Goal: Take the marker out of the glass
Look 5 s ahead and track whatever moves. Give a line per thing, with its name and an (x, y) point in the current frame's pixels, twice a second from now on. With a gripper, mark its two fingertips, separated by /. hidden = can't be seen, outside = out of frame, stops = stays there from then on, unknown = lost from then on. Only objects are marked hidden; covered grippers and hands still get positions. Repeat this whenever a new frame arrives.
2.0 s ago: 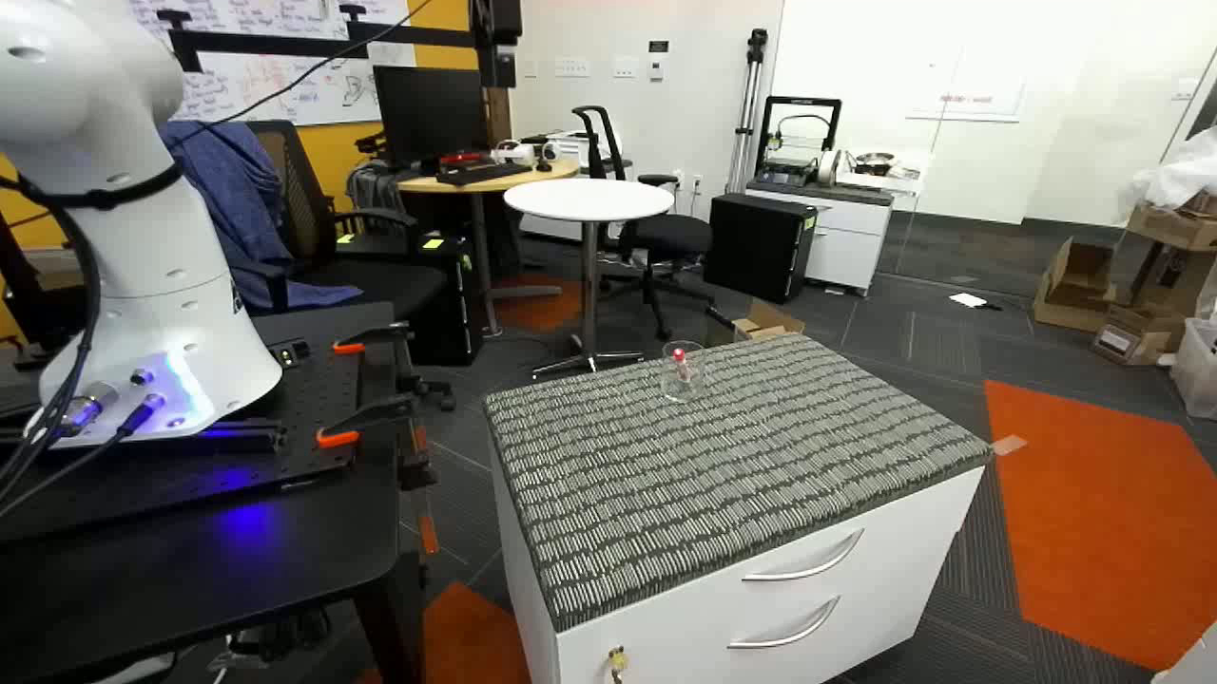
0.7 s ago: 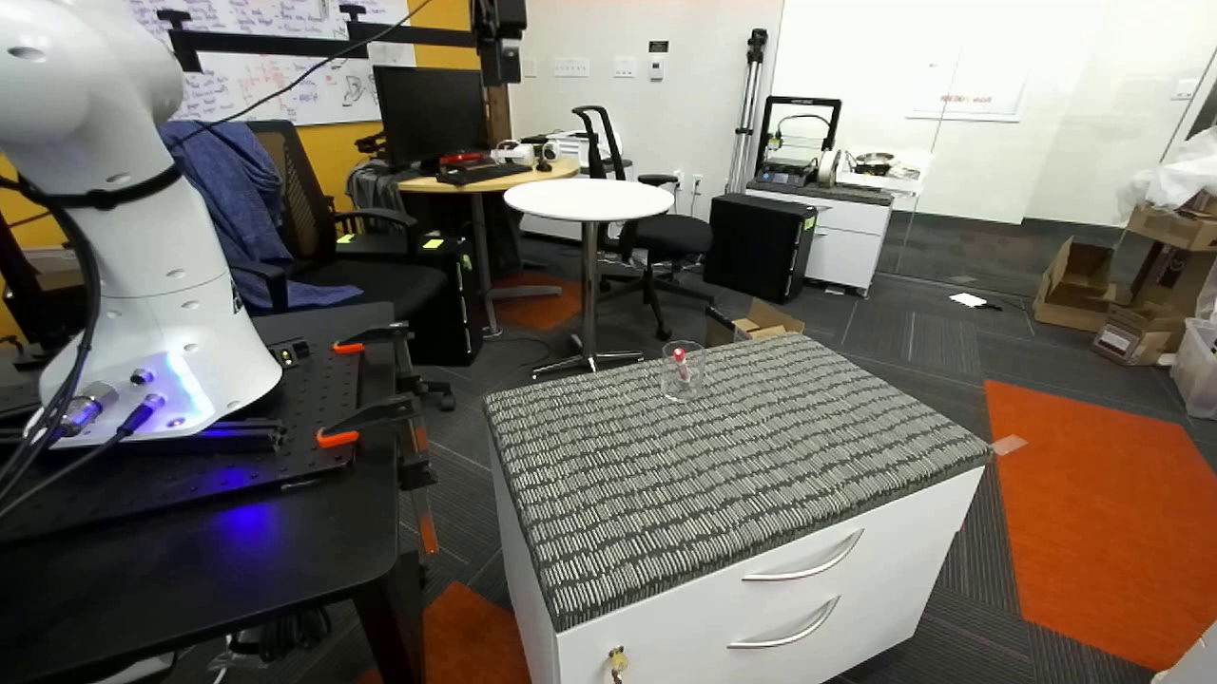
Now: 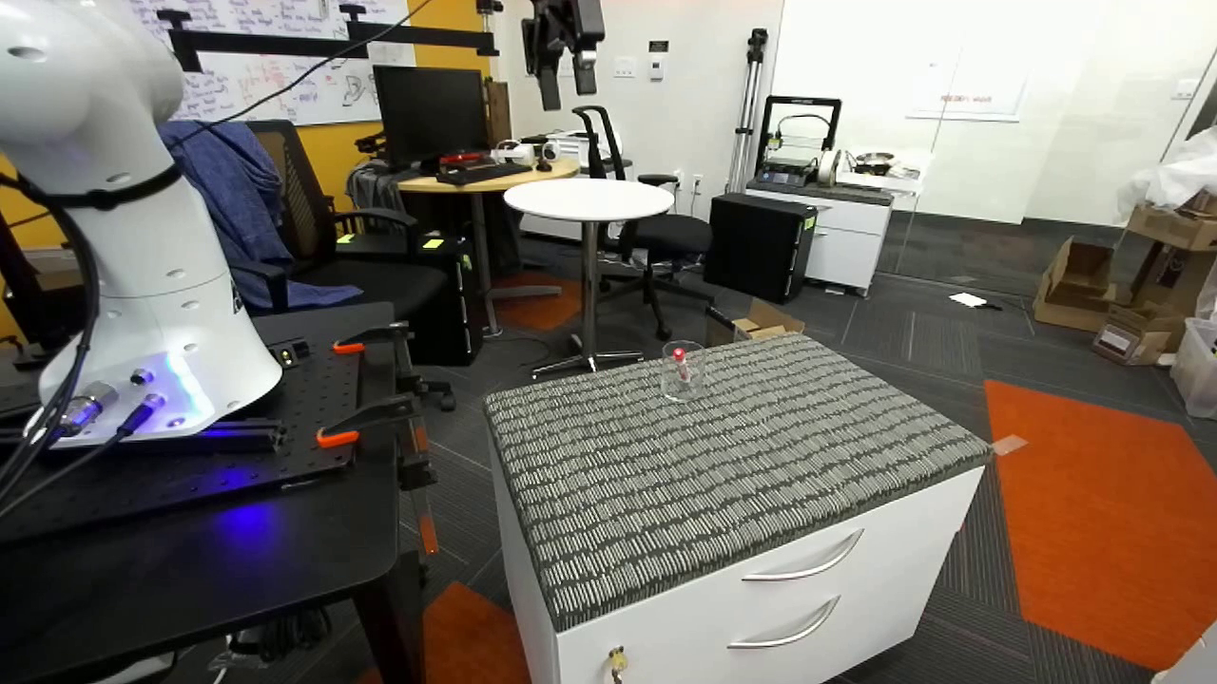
gripper: (590, 96)/(556, 110) (631, 148)/(590, 158) (646, 182)/(605, 186) (658, 212)/(617, 212) (677, 242)/(636, 239) (686, 256)/(646, 252) (689, 263)/(649, 259) (704, 282)/(664, 276) (711, 304)/(672, 296) (711, 317)/(674, 306) (696, 333)/(660, 319)

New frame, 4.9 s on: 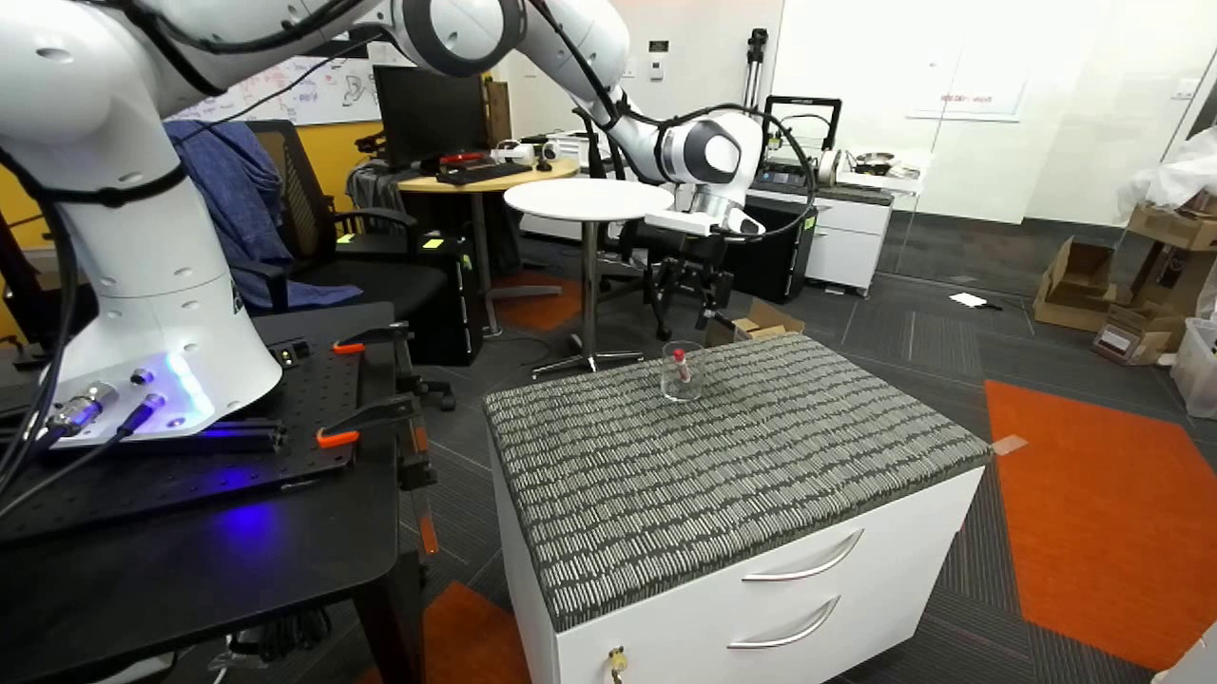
red and white marker: (683, 371) (683, 371) (683, 371) (683, 371) (683, 371) (683, 371) (683, 371) (681, 369) (685, 362) (695, 346) (718, 325)
gripper: (699, 330)/(663, 316) (691, 340)/(656, 325) (686, 348)/(656, 334) (686, 354)/(659, 340) (688, 351)/(662, 338) (685, 352)/(663, 341) (684, 358)/(661, 346) (674, 358)/(667, 354) (677, 354)/(670, 350) (694, 329)/(687, 326) (716, 301)/(709, 298)

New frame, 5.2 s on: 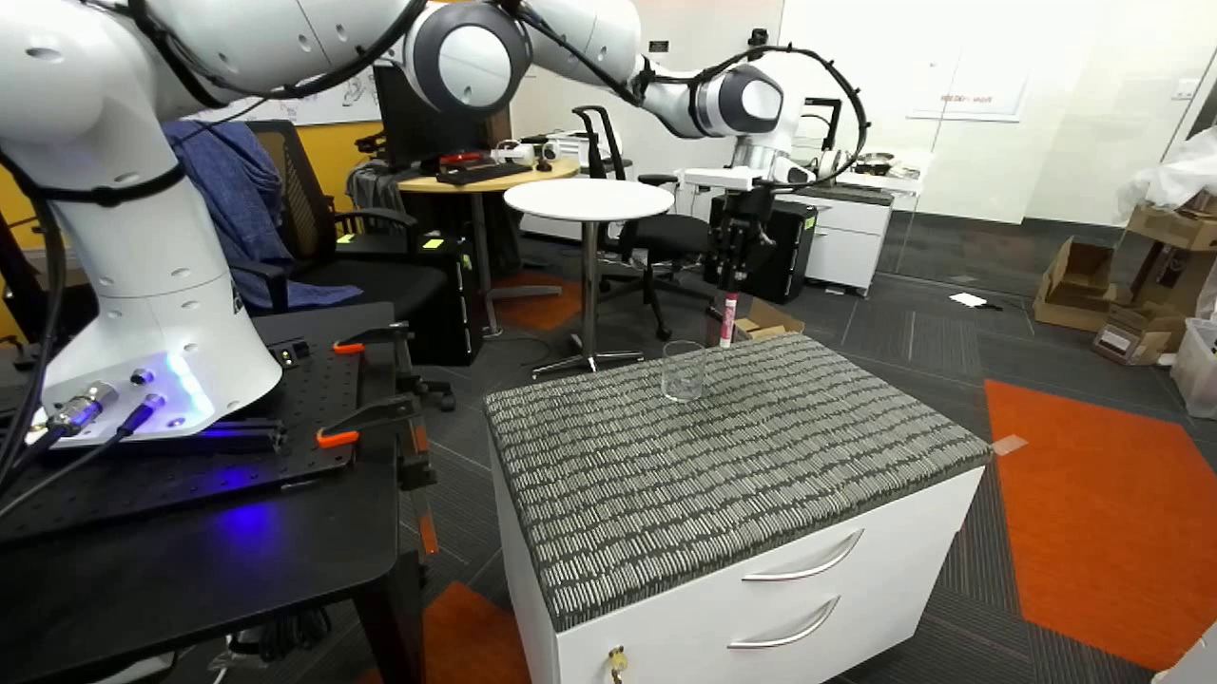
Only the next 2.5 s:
red and white marker: (728, 317) (778, 332) (804, 365) (779, 390) (738, 418) (738, 418)
gripper: (731, 293)/(724, 291) (775, 305)/(768, 303) (796, 340)/(790, 338) (769, 370)/(765, 367) (752, 378)/(740, 366) (737, 353)/(719, 336)

